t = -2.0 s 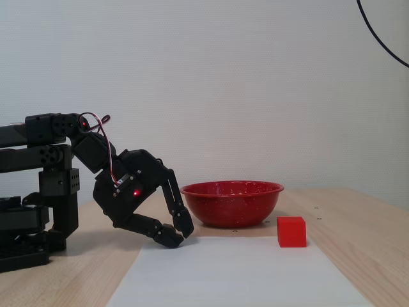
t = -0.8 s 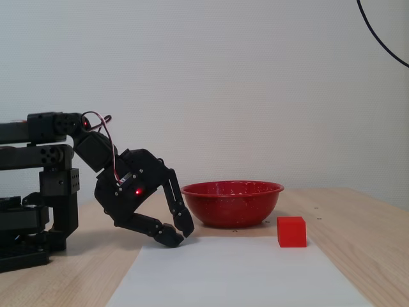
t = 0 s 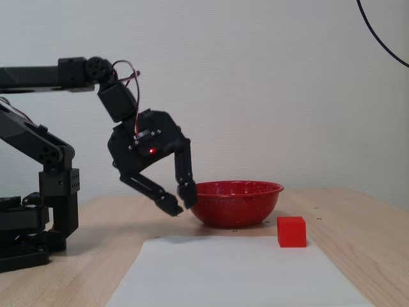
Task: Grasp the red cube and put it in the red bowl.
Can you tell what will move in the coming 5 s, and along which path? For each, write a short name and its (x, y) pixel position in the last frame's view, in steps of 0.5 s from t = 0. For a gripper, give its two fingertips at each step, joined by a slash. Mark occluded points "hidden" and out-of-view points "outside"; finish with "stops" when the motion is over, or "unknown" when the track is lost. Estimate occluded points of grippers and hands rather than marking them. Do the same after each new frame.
red cube: (291, 232) (291, 232) (291, 232) (291, 232) (291, 232) (292, 232) (292, 232) (292, 232) (293, 232) (299, 229) (301, 214)
black robot gripper: (180, 213)/(189, 207) (195, 195)/(204, 191) (216, 196)/(233, 189) (237, 196)/(262, 187) (255, 200)/(288, 188) (262, 215)/(304, 199) (270, 231)/(320, 210) (276, 243)/(332, 219) (279, 243)/(333, 219) (284, 232)/(315, 224) (286, 218)/(316, 209)

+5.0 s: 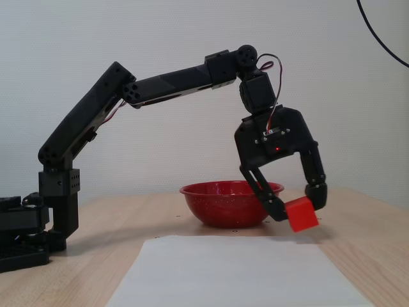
red cube: (301, 214) (270, 201) (259, 146) (238, 151) hidden hidden hidden hidden hidden hidden hidden
black robot gripper: (286, 218)/(316, 209) (255, 203)/(284, 197) (245, 152)/(269, 139) (225, 157)/(247, 145) (220, 166)/(244, 153) (224, 164)/(234, 159) (231, 154)/(237, 151) (238, 143)/(244, 139) (228, 162)/(233, 157) (223, 185)/(228, 178) (210, 203)/(215, 198)

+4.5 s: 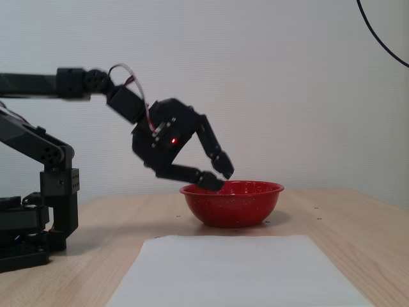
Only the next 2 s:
black robot gripper: (223, 185)/(228, 178) (210, 203)/(215, 198) (197, 222)/(201, 217) (184, 240)/(188, 237) (181, 241)/(185, 238)

